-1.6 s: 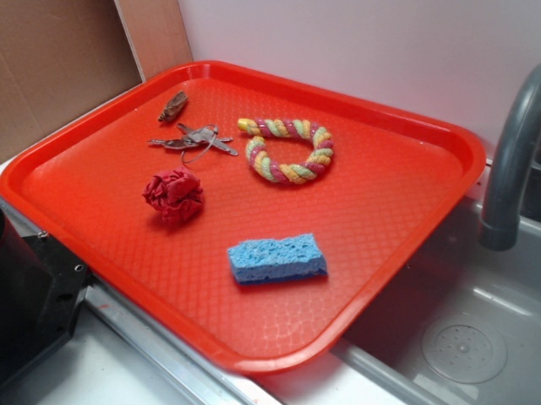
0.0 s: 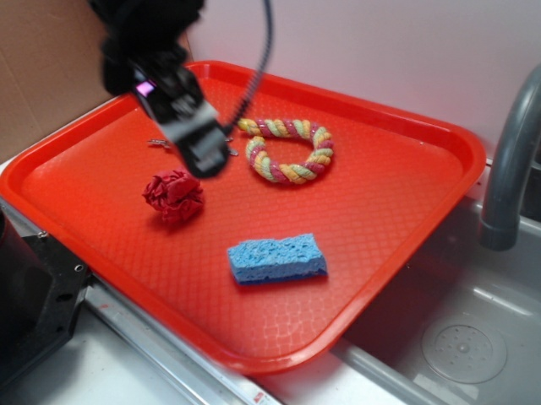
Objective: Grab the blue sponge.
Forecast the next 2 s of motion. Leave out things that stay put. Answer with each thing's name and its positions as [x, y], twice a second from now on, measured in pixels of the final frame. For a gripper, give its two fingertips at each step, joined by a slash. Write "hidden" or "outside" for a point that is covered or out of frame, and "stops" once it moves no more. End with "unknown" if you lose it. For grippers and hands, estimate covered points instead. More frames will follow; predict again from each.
blue sponge: [277, 259] [277, 259] [280, 262] [242, 192] [205, 122]
robot's right gripper: [177, 126]/[210, 168] [239, 216]/[268, 269] [253, 262]/[283, 321] [277, 259]/[298, 296] [216, 157]/[242, 180]

